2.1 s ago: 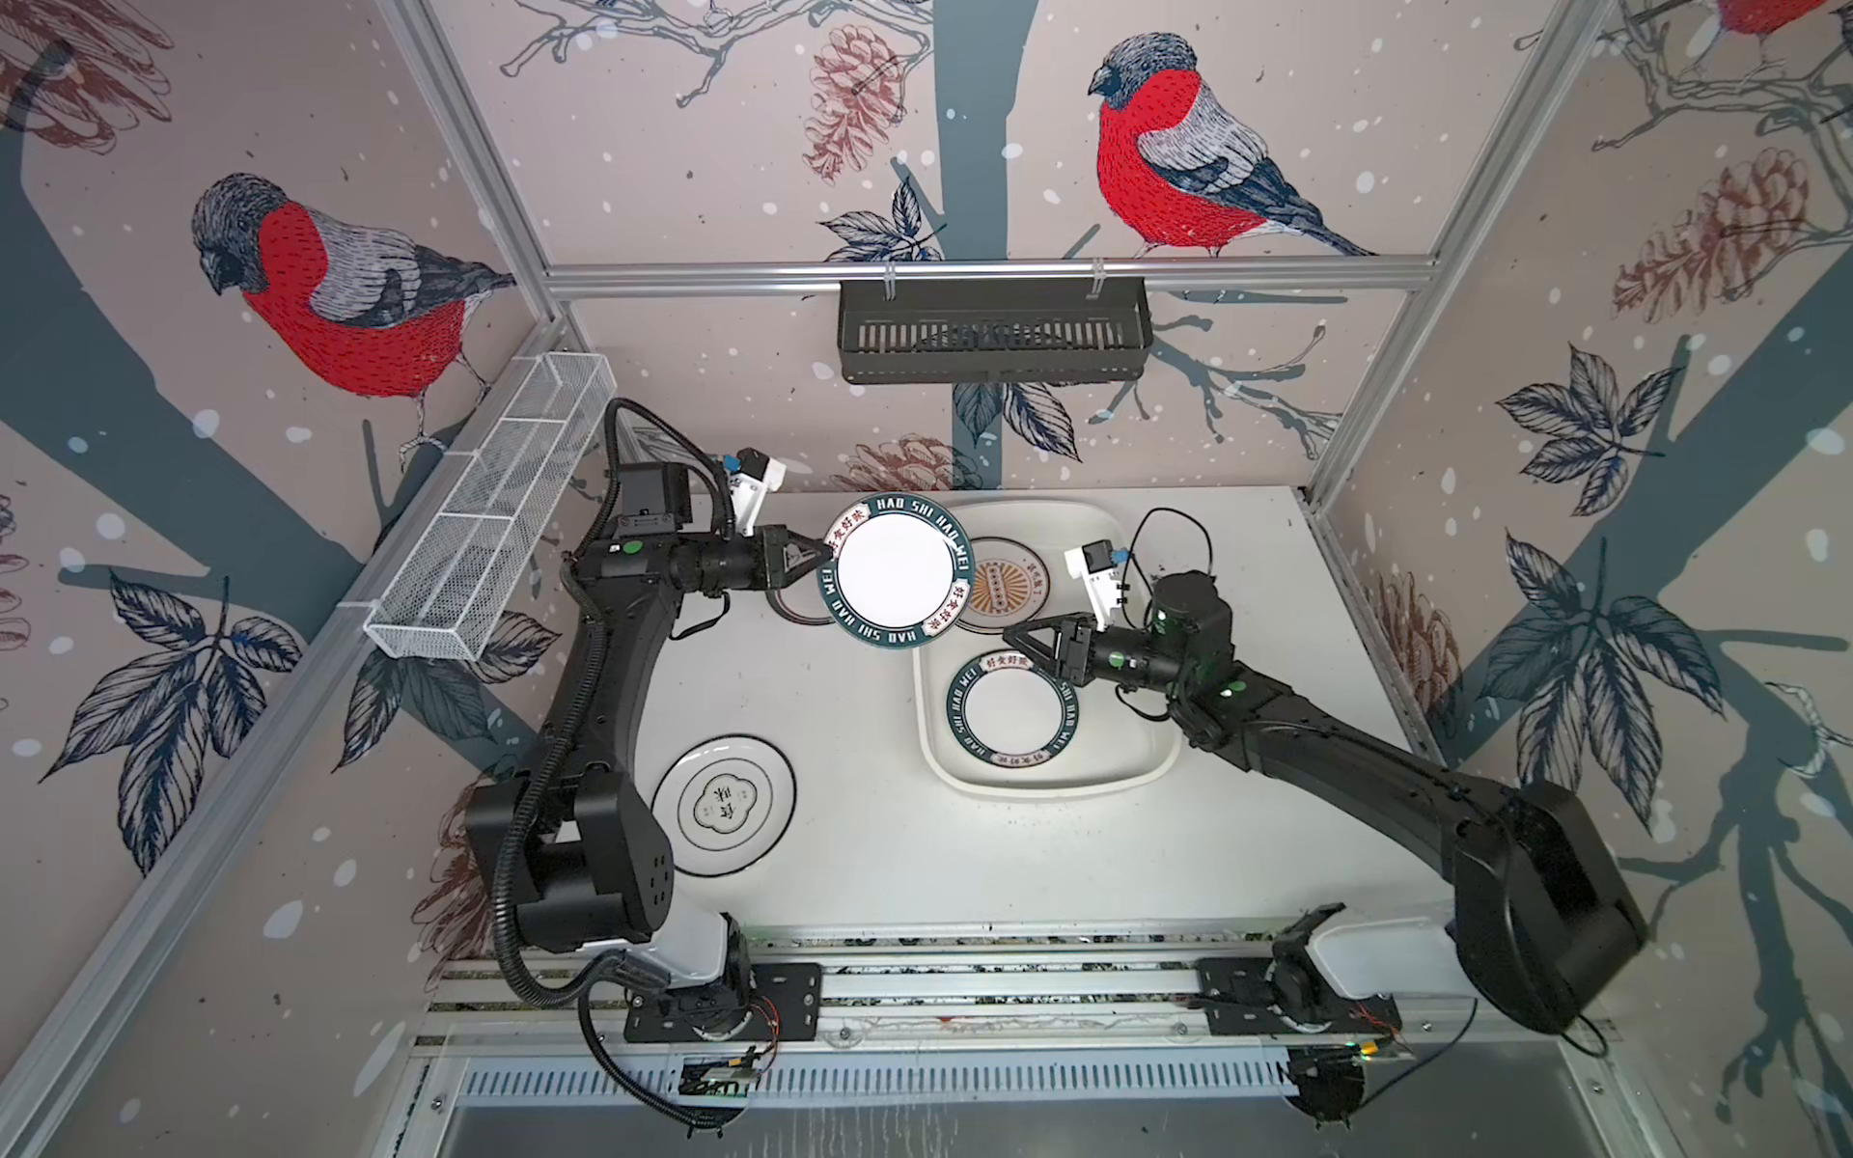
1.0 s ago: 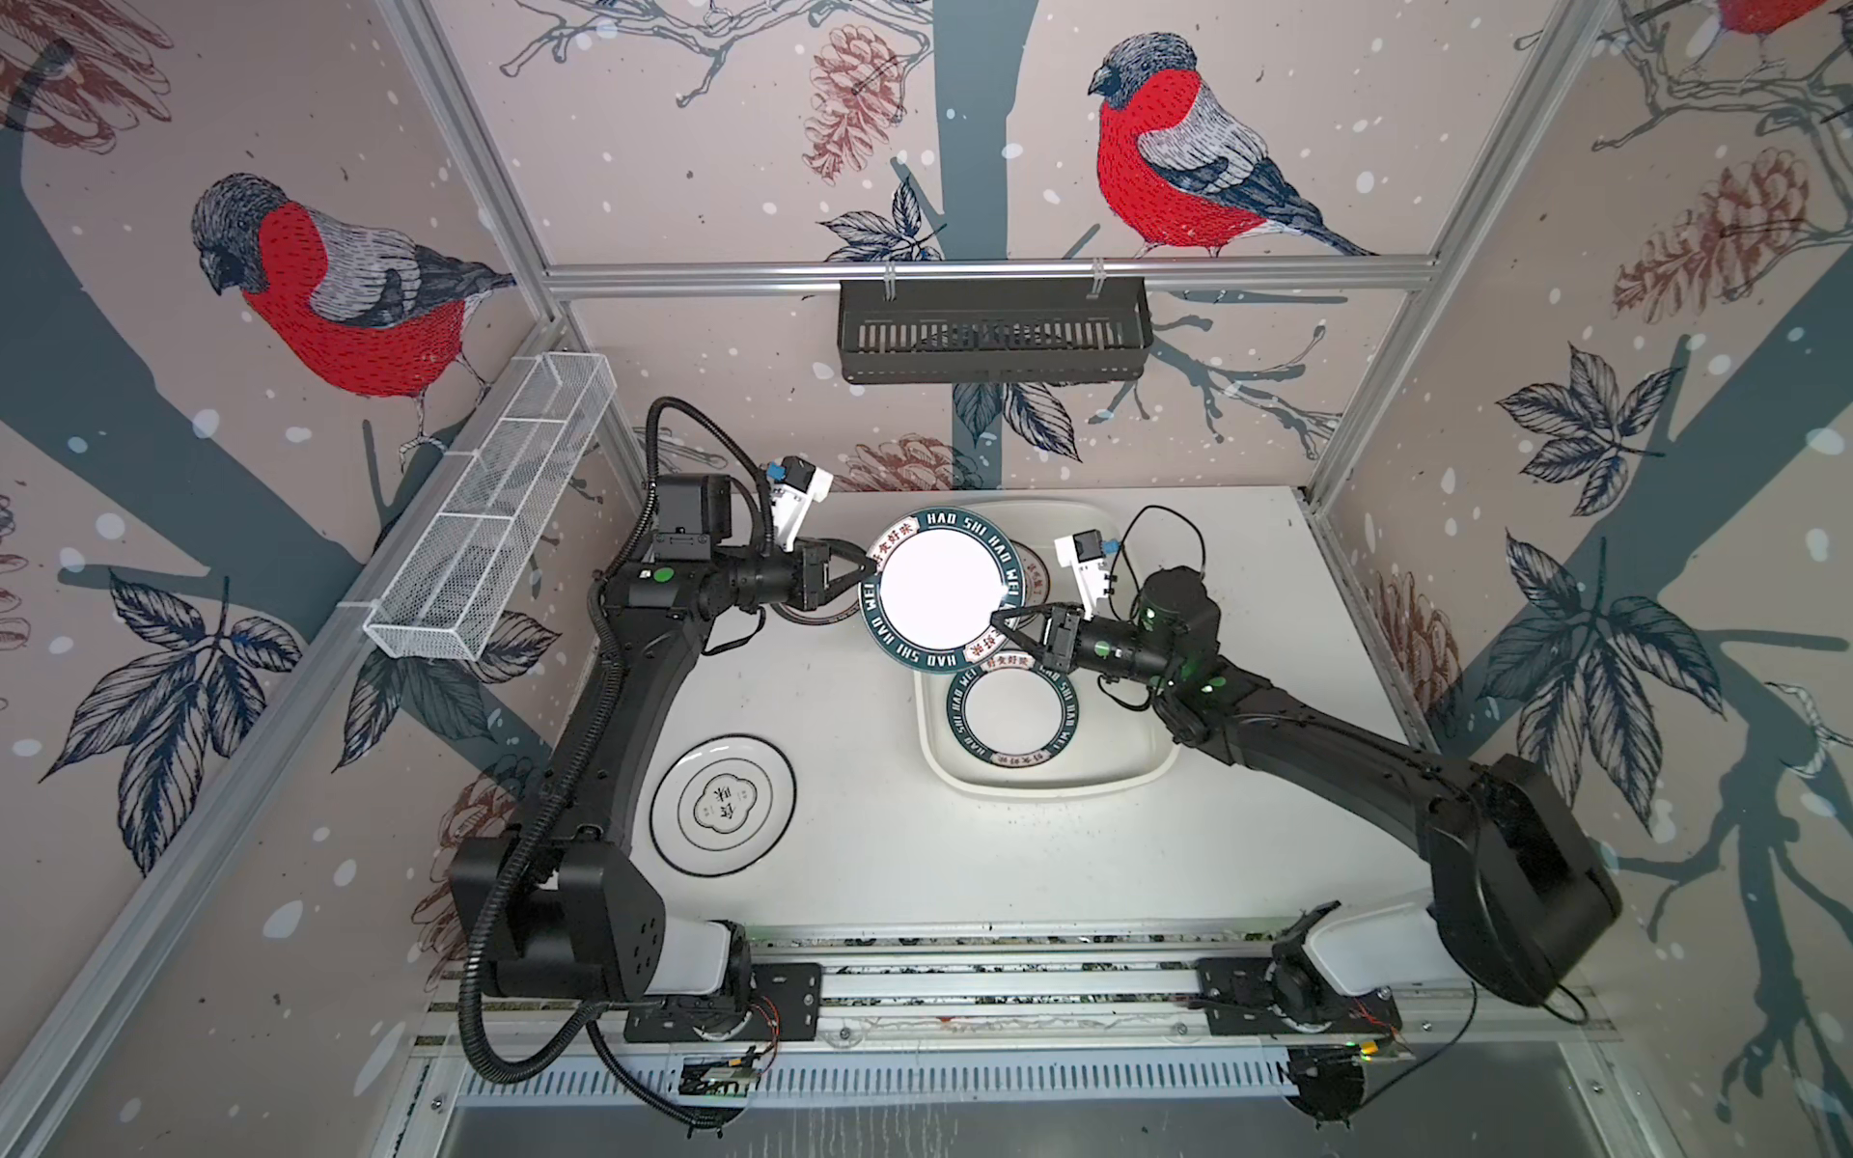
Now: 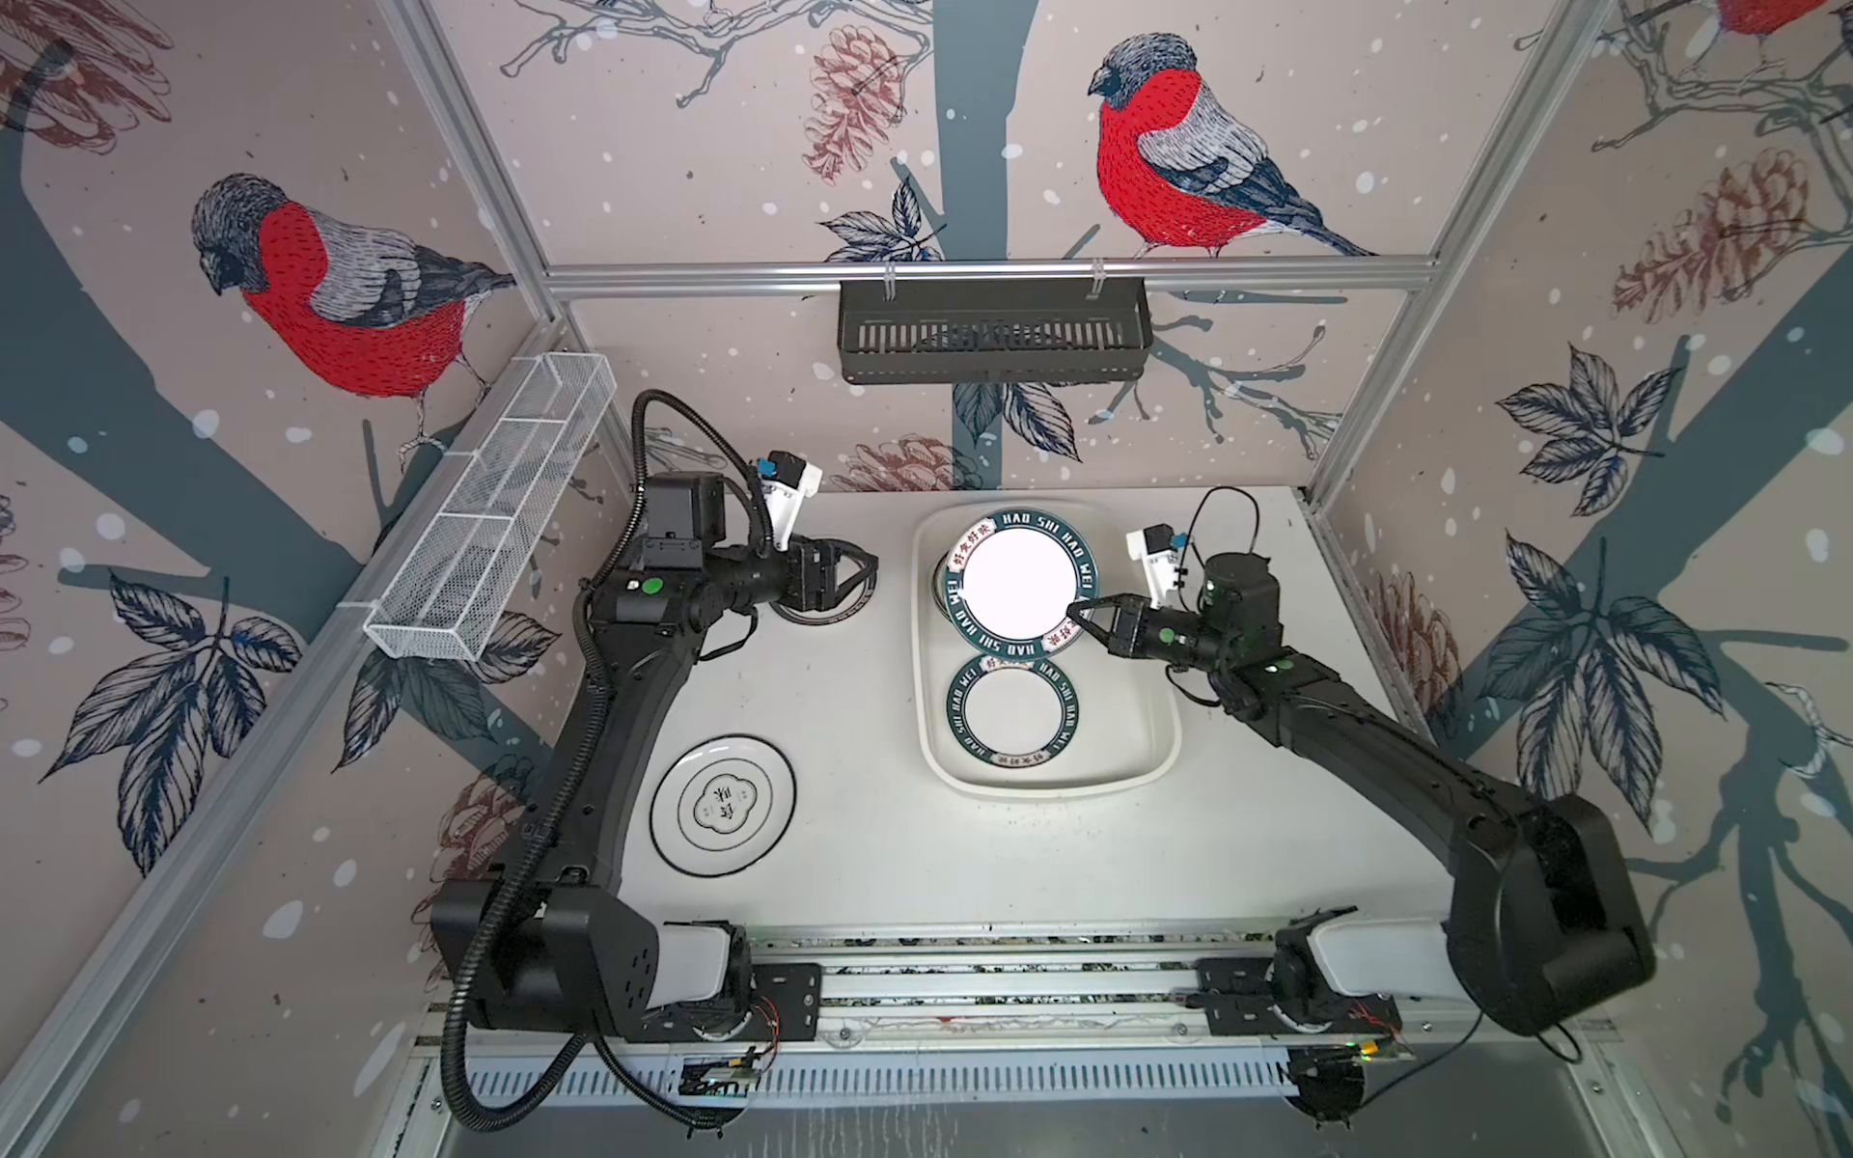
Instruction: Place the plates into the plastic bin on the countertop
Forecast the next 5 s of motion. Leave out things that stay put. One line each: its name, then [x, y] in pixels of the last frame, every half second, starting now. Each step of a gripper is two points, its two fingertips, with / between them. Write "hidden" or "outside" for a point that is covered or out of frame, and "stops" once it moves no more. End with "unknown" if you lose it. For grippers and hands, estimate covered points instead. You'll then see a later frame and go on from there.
plate with green lettered rim: [1016, 582] [1029, 636] [1030, 664] [1024, 680] [1022, 690] [1020, 696] stops
robot's left gripper: [839, 552]/[875, 562] [838, 558]/[875, 569] [839, 560]/[876, 571] [840, 563]/[876, 574] [839, 562]/[875, 574] [839, 562]/[876, 574] [841, 562]/[877, 574] [840, 561]/[878, 574] [818, 584]/[866, 605] [724, 654]/[786, 684] [681, 735]/[737, 780]
robot's right gripper: [1071, 610]/[1072, 610] [1088, 658]/[1090, 659] [1081, 670]/[1083, 670] [1071, 682]/[1074, 683] [1070, 688]/[1073, 689] [1069, 692]/[1076, 694] [1067, 699]/[1077, 701] [1069, 696]/[1082, 698] [1070, 668]/[1081, 668] [1079, 642]/[1091, 642] [1080, 646]/[1093, 646]

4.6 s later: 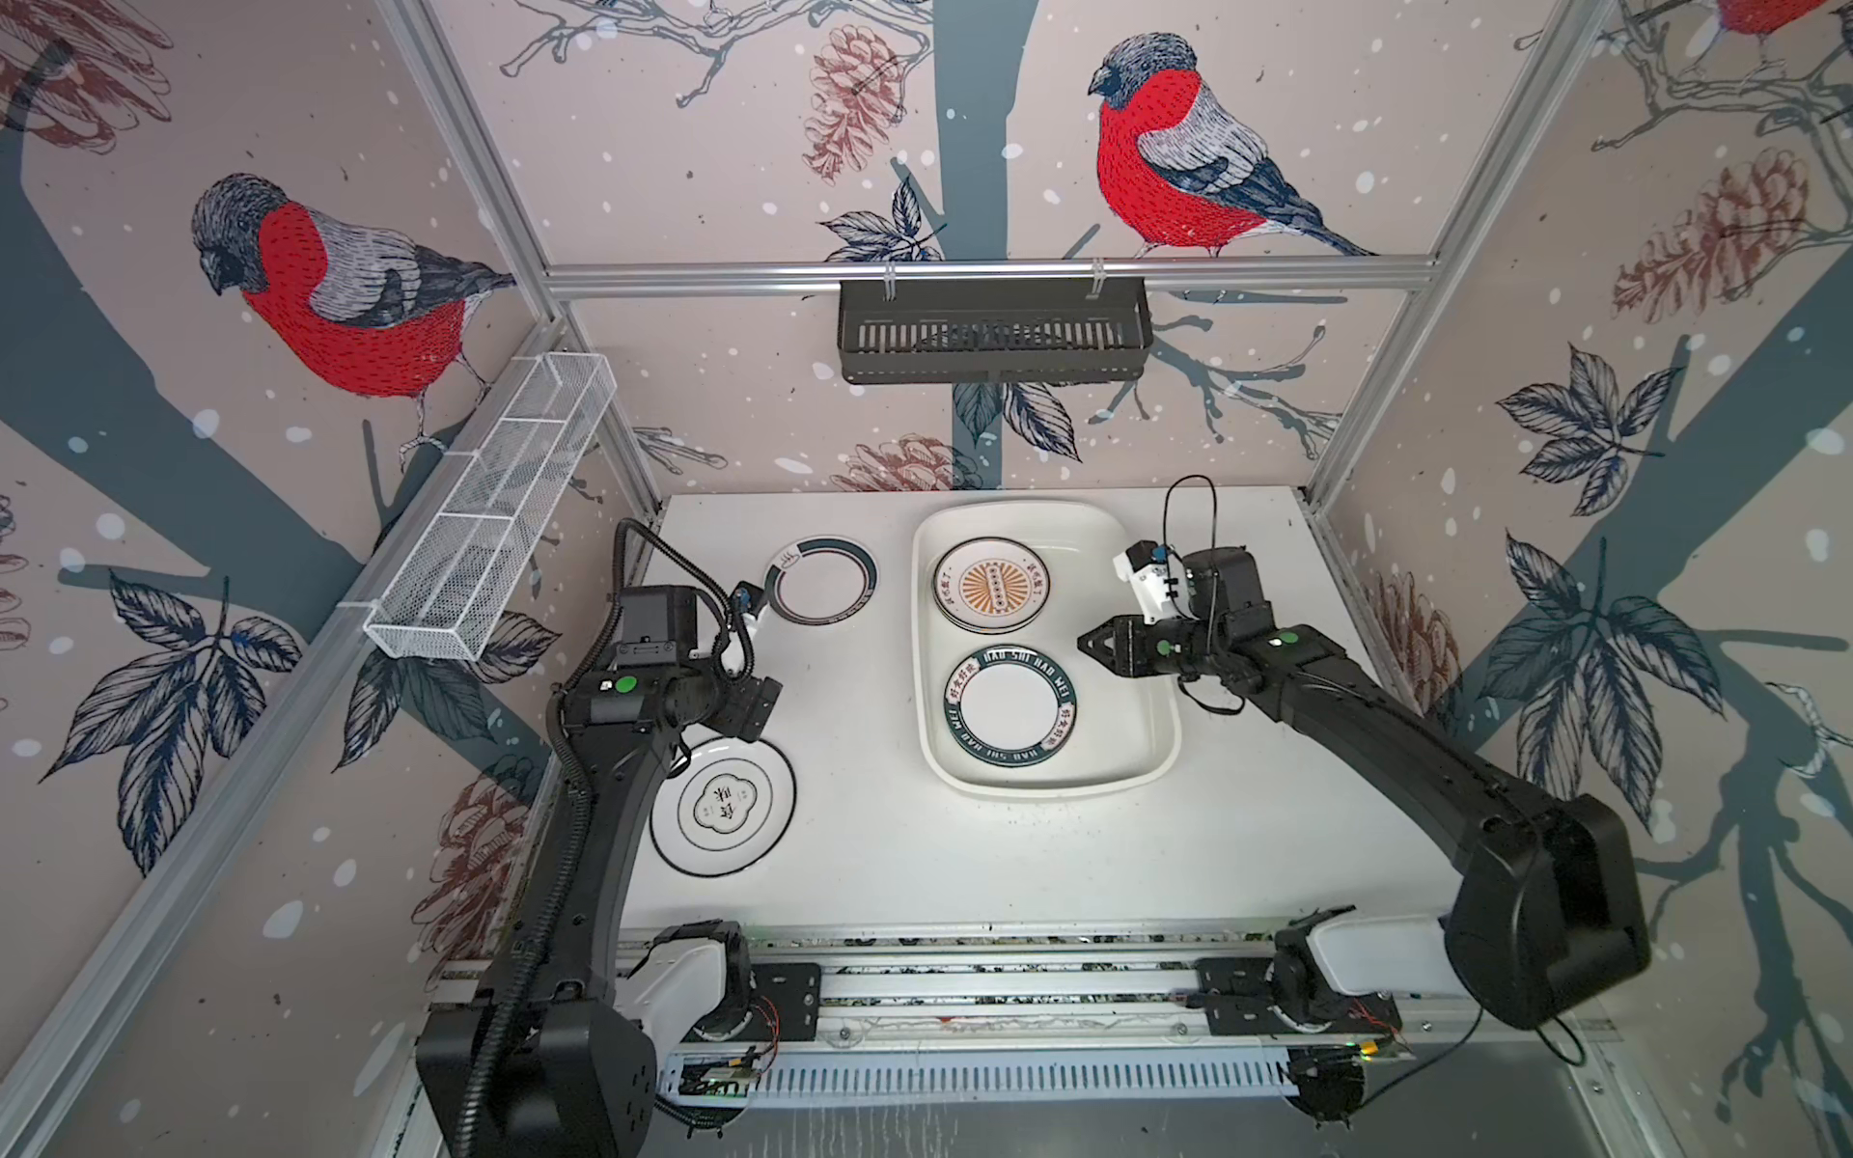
white plate with thin black rim: [724, 805] [724, 805] [724, 805] [724, 805] [724, 805] [724, 802] [724, 797] [724, 792] [726, 774] [727, 761] [727, 757]
robot's left gripper: [708, 668]/[771, 699] [678, 749]/[732, 799] [686, 814]/[719, 879] [694, 799]/[723, 864] [709, 770]/[738, 832] [699, 795]/[716, 867] [701, 812]/[714, 887] [723, 782]/[737, 854] [741, 736]/[767, 802] [720, 745]/[774, 790] [666, 749]/[738, 765]

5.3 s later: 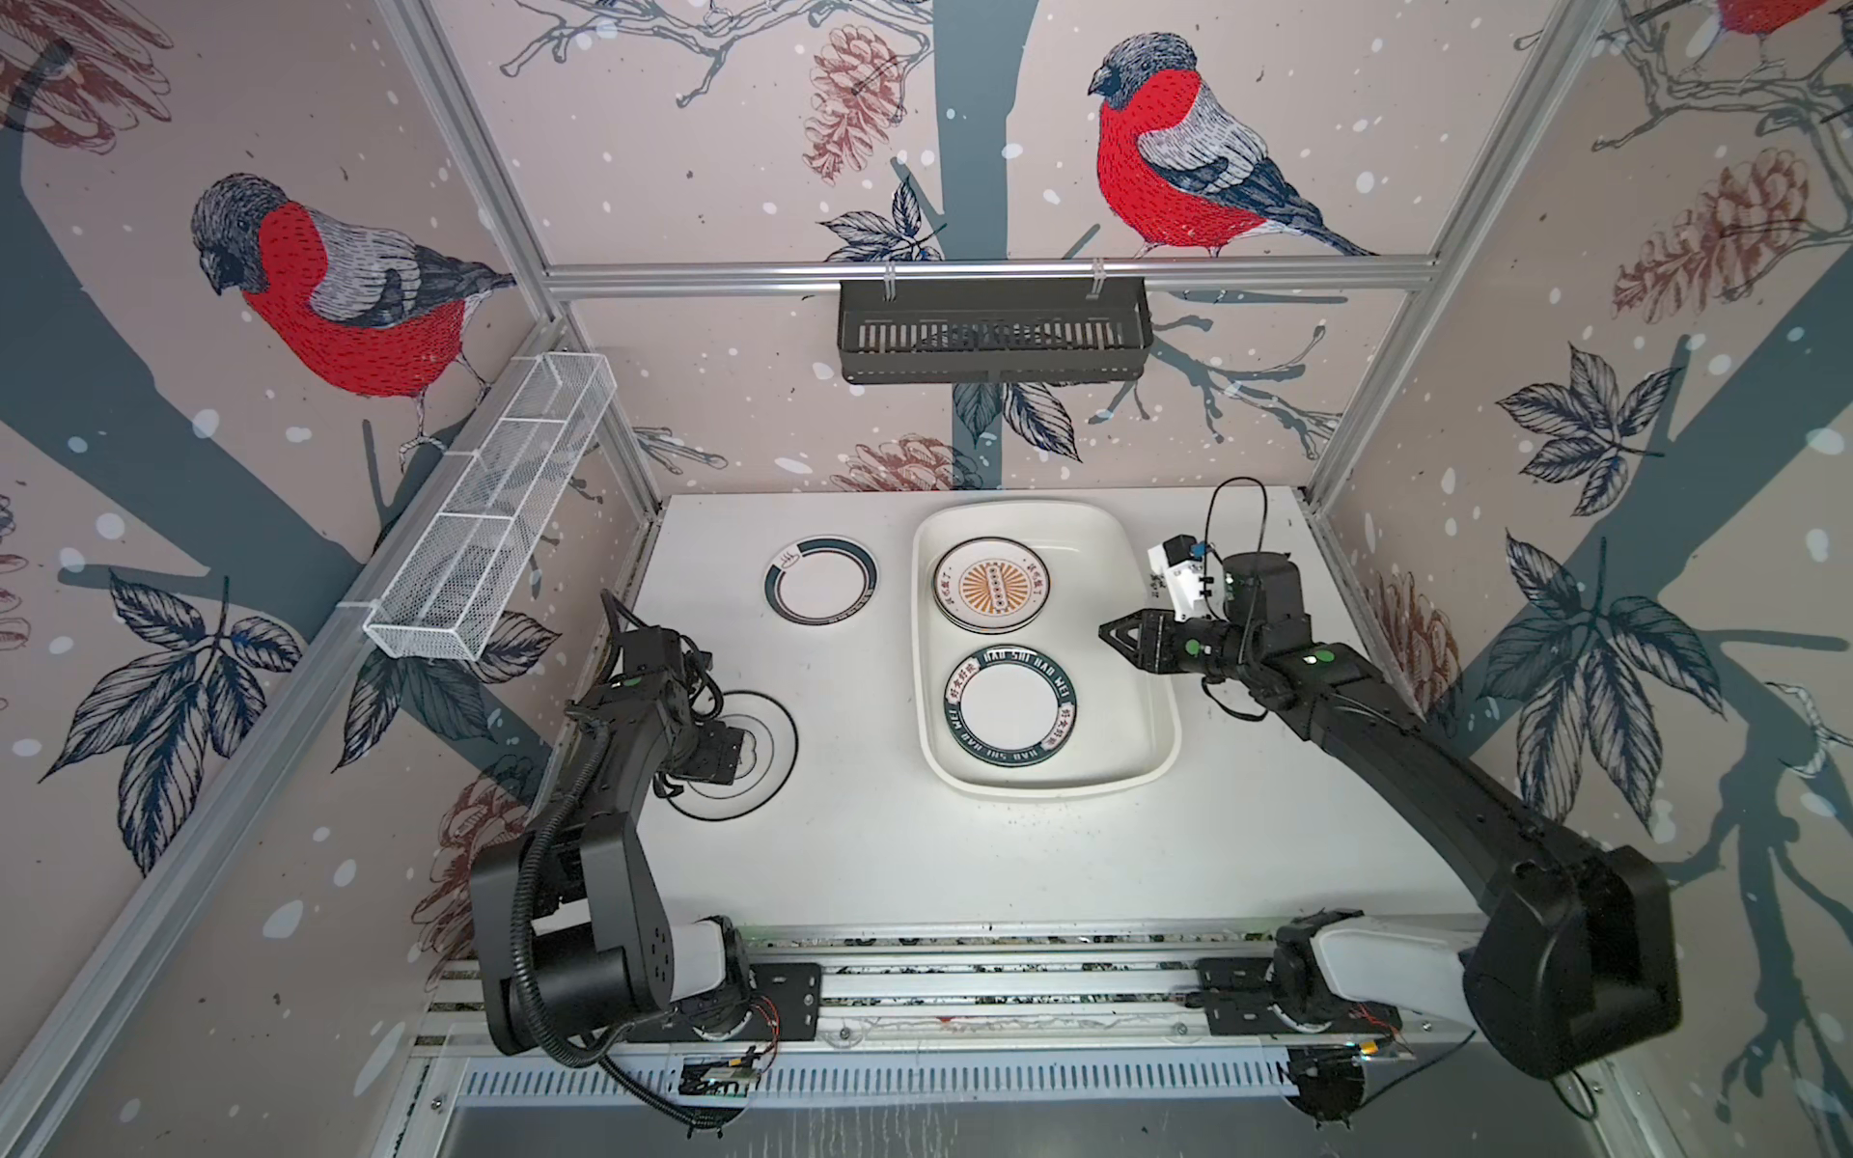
white plate with thin black rim: [727, 756] [729, 756] [732, 756] [751, 751] [800, 750] [825, 754] [835, 757] stops
robot's left gripper: [652, 758]/[724, 767] [632, 769]/[704, 767] [657, 770]/[721, 767] [684, 758]/[739, 756] [745, 741]/[790, 747] [766, 742]/[802, 749] [782, 744]/[808, 750] [785, 745]/[804, 747] [785, 745]/[801, 746] stops

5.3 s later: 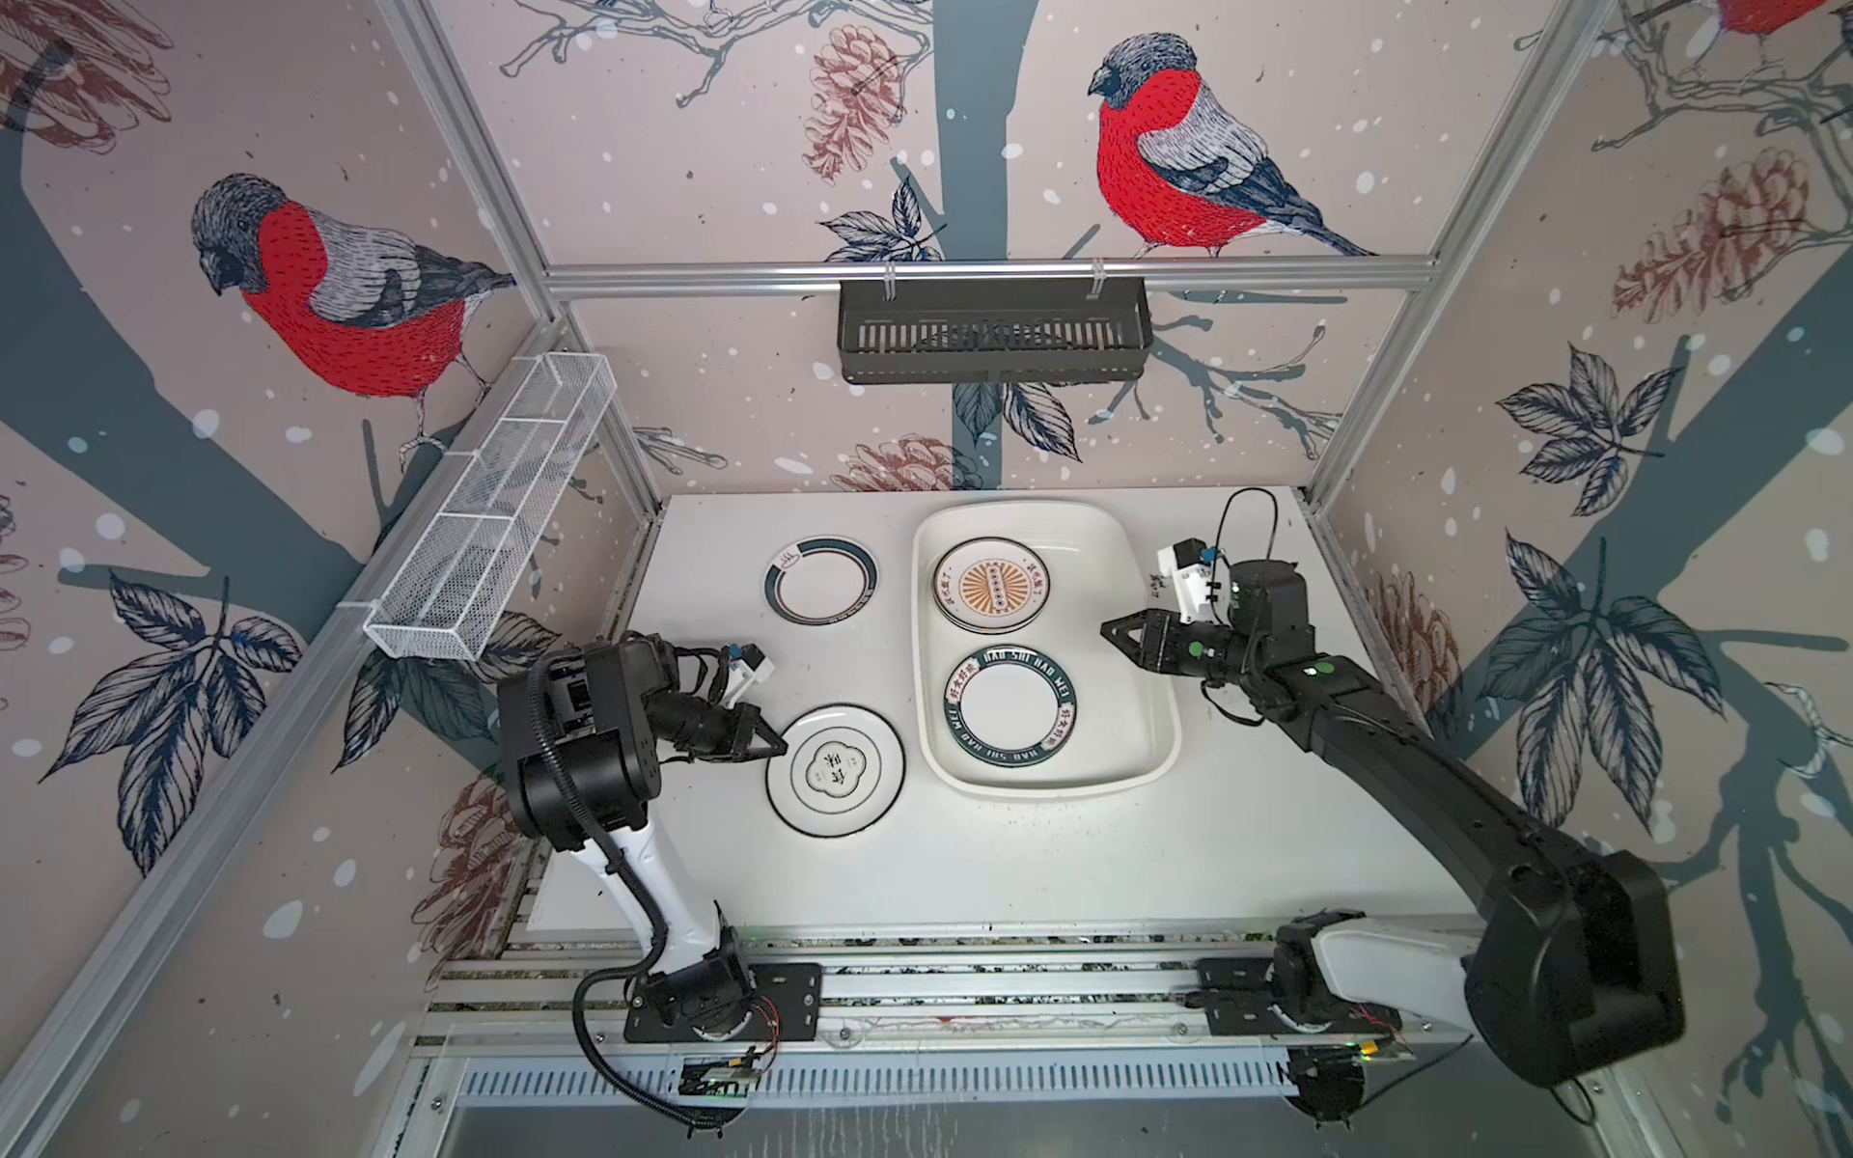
white plate with thin black rim: [834, 770] [827, 758] [819, 747] [815, 727] [811, 708] [808, 688] [807, 661] [806, 636] [816, 629] [830, 622] [838, 624]
robot's left gripper: [780, 751]/[784, 750] [773, 737]/[775, 737] [766, 720]/[768, 720] [759, 704]/[761, 704] [756, 686]/[758, 686] [752, 660]/[754, 660] [747, 633]/[749, 633] [744, 607]/[746, 607] [752, 599]/[754, 599] [765, 592]/[768, 593] [775, 594]/[777, 595]
robot's right gripper: [1104, 627]/[1117, 629] [1105, 626]/[1117, 628] [1099, 628]/[1111, 630] [1082, 629]/[1098, 629] [1068, 631]/[1083, 630] [1017, 646]/[1032, 641] [954, 663]/[967, 655] [912, 664]/[924, 657] [889, 650]/[902, 644] [887, 636]/[897, 634] [892, 631]/[894, 631]

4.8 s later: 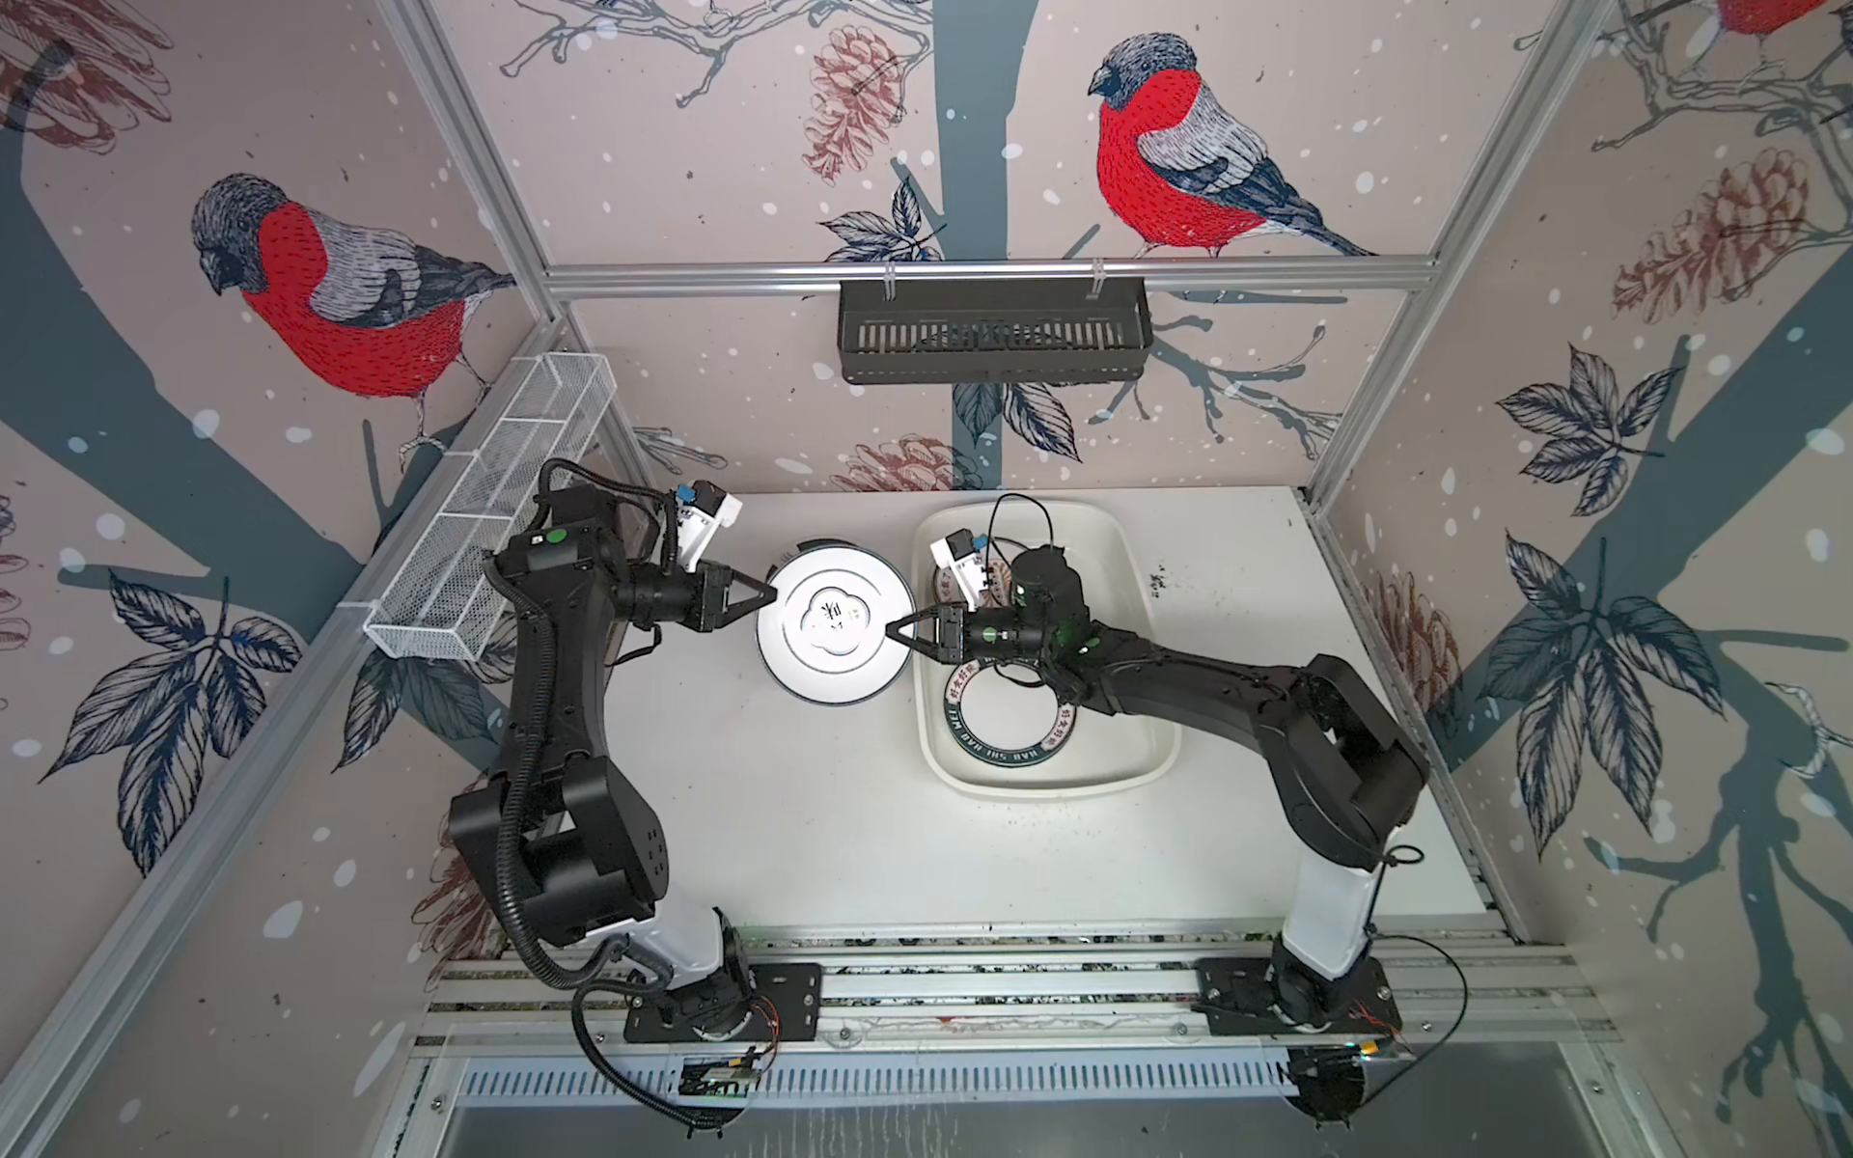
white plate with thin black rim: [837, 622] [840, 625] [869, 614] [961, 625] [1036, 640] [1041, 668] [1028, 675] [1022, 689] stops
robot's left gripper: [773, 593]/[775, 594] [770, 589]/[785, 595] [757, 578]/[790, 591] [744, 566]/[789, 586] [790, 560]/[835, 586] [813, 553]/[859, 581] stops
robot's right gripper: [891, 631]/[896, 630] [894, 632]/[894, 632] [921, 620]/[922, 620] [1012, 634]/[1013, 634] [1095, 650]/[1096, 650] [1087, 671]/[1089, 672] [1071, 671]/[1073, 672] [1063, 681]/[1066, 682] [1064, 684]/[1069, 685] stops

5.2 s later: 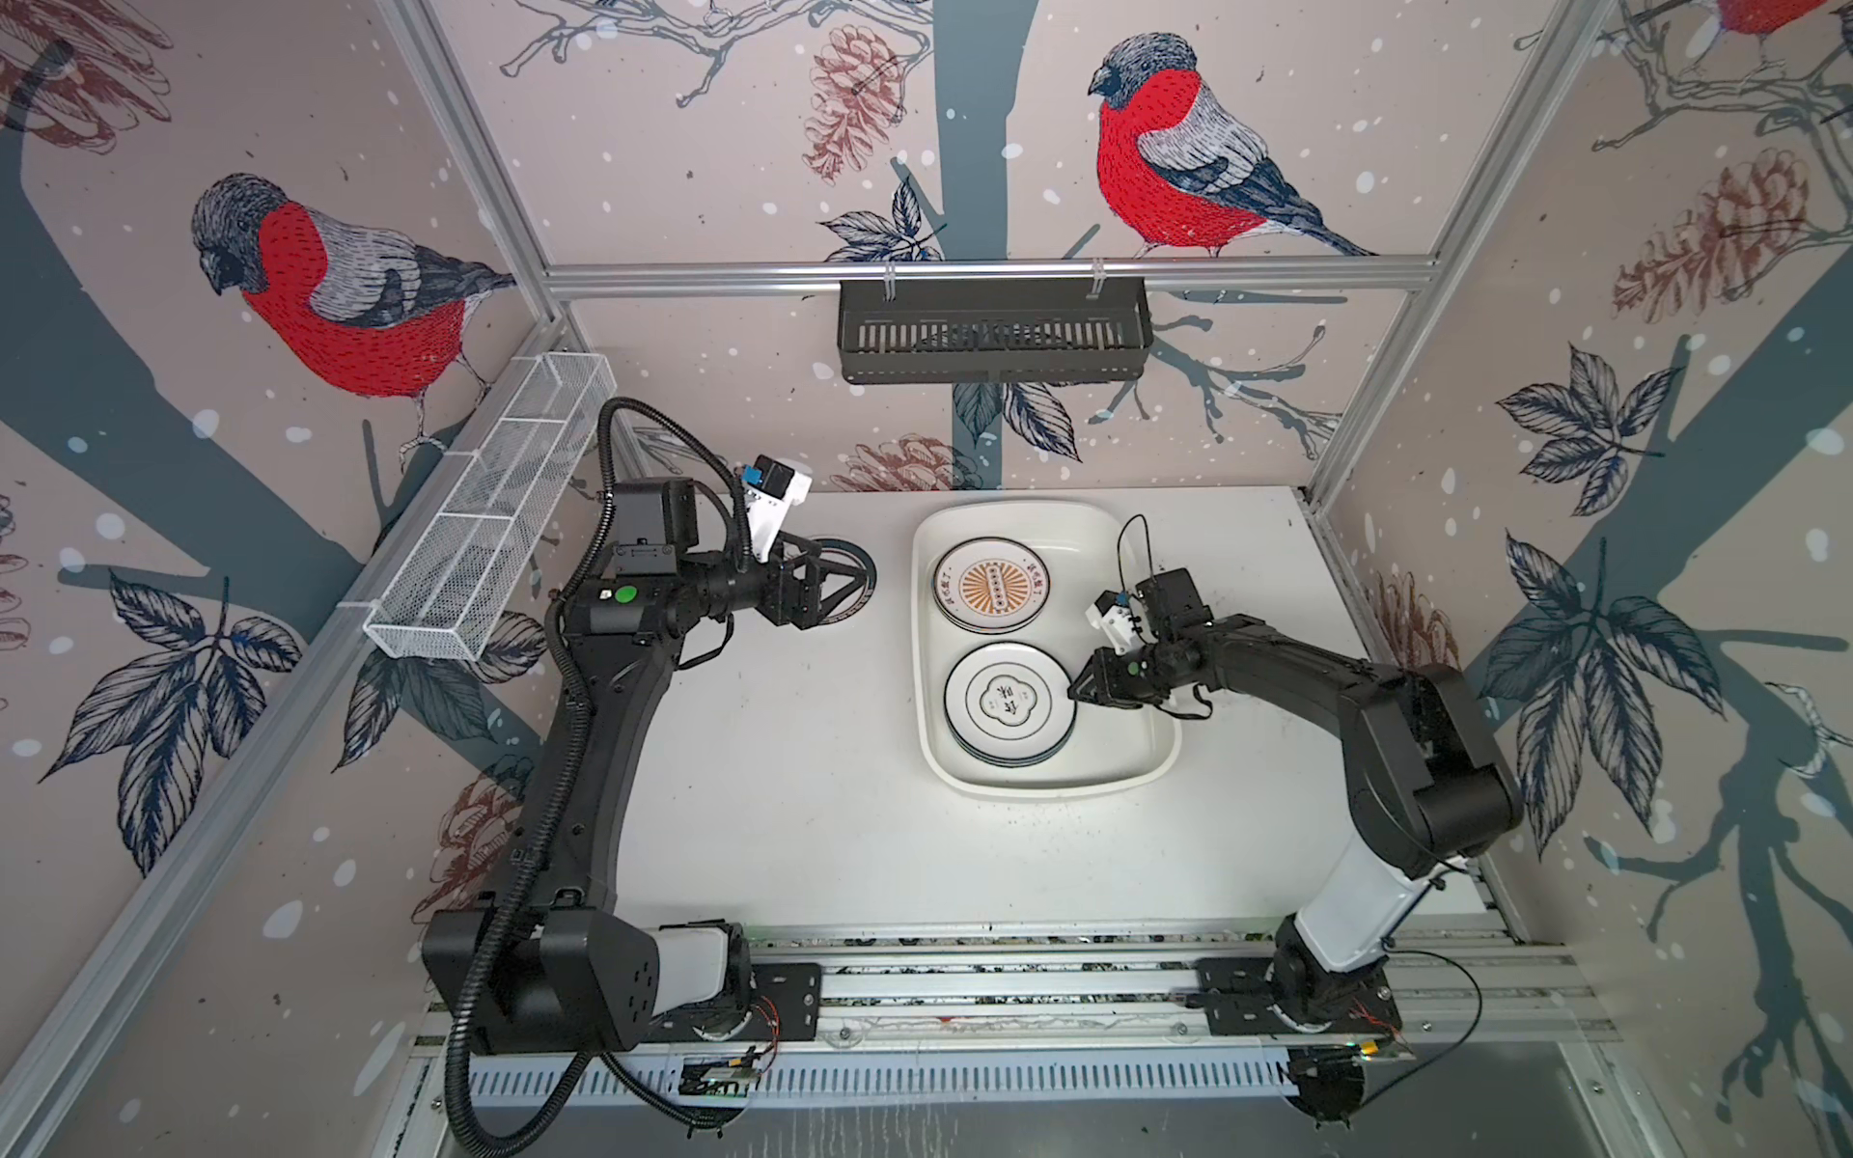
robot's left gripper: [822, 548]/[864, 575] [816, 576]/[862, 587] [776, 603]/[831, 589] [738, 592]/[787, 572] [756, 612]/[788, 595] [769, 613]/[791, 600] [772, 612]/[790, 599] [779, 612]/[790, 602] [783, 611]/[786, 608] [782, 606]/[784, 603] [775, 593]/[777, 591]
robot's right gripper: [1069, 688]/[1079, 690] [1074, 673]/[1084, 674] [1089, 649]/[1098, 650] stops

